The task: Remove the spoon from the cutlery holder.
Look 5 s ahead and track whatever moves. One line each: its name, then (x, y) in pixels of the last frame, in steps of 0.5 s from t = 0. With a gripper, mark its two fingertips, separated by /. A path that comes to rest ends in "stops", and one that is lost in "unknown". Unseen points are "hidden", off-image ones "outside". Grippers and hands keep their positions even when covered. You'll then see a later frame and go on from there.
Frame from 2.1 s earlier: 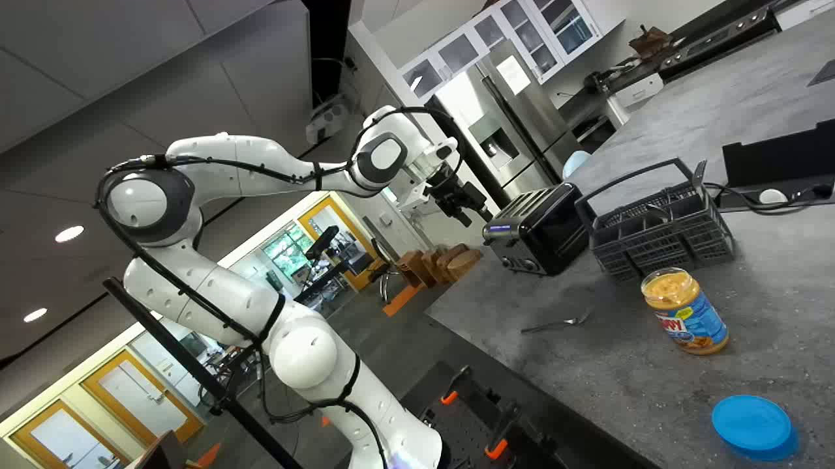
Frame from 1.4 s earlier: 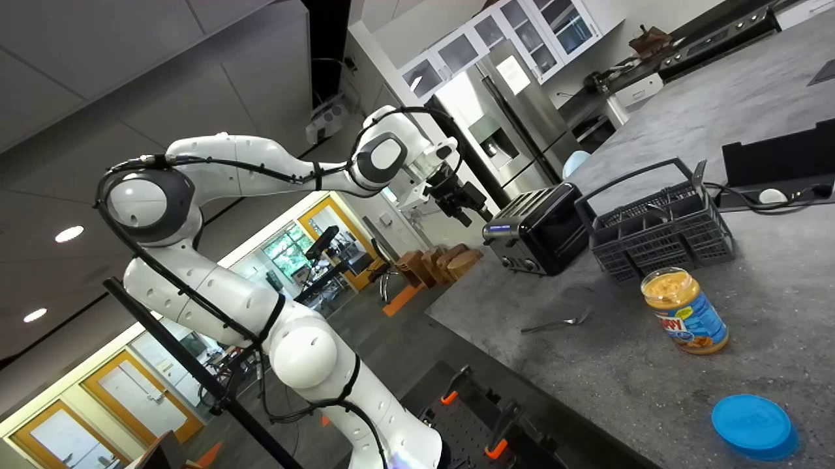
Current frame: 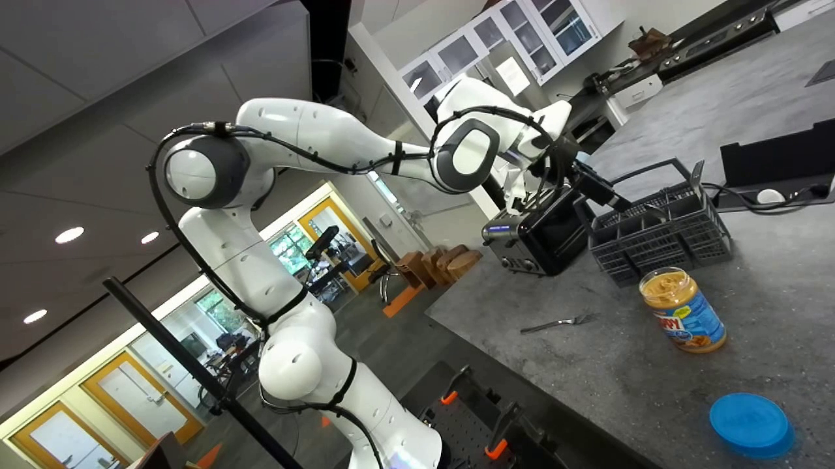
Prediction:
metal spoon: (671, 236) (671, 236) (671, 236) (671, 236) (671, 236) (671, 236) (671, 236) (669, 231) (665, 220) (652, 176) (651, 166)
gripper: (626, 205)/(608, 189) (624, 216)/(613, 191) (617, 228)/(622, 192) (627, 217)/(644, 176) (630, 217)/(648, 176) (630, 224)/(647, 188) (639, 227)/(650, 203) (649, 209)/(651, 205) (650, 190)/(651, 188) (637, 144)/(638, 142) (649, 127)/(650, 124)

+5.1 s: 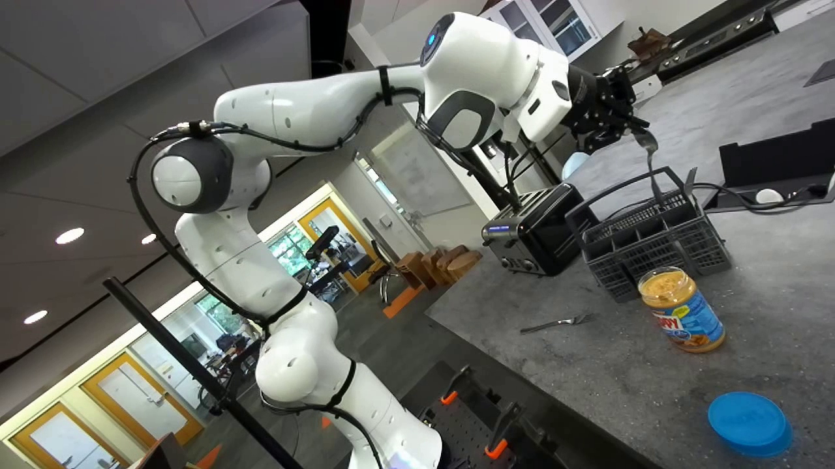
metal spoon: (651, 165) (575, 201) (544, 260) (552, 293) (571, 305) (591, 318) (608, 329) (609, 338) (616, 352) (630, 366) (642, 375)
gripper: (643, 130)/(644, 128) (579, 164)/(580, 161) (550, 215)/(551, 213) (551, 245)/(552, 244) (574, 270)/(574, 269) (582, 284)/(581, 283) (581, 287)/(580, 287) (577, 300)/(577, 300) (584, 319)/(583, 319) (592, 330)/(591, 331) (594, 318)/(585, 321)

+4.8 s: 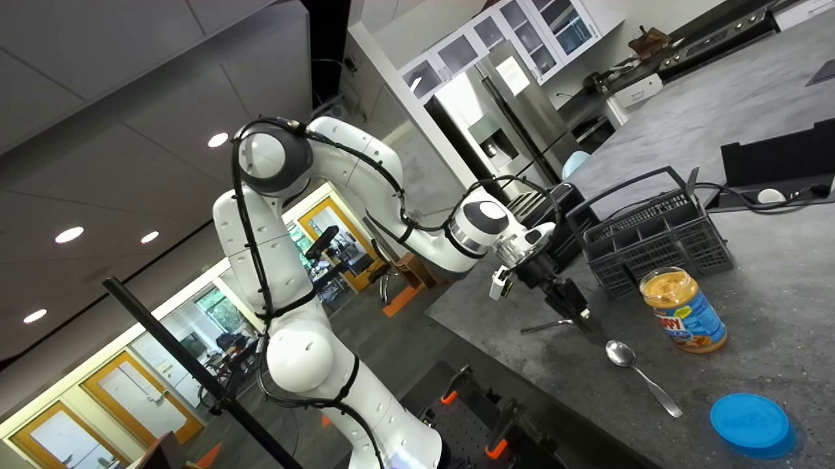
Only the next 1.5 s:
gripper: (594, 328)/(589, 330) (580, 288)/(567, 292) (538, 244)/(525, 243) (513, 212)/(500, 212)

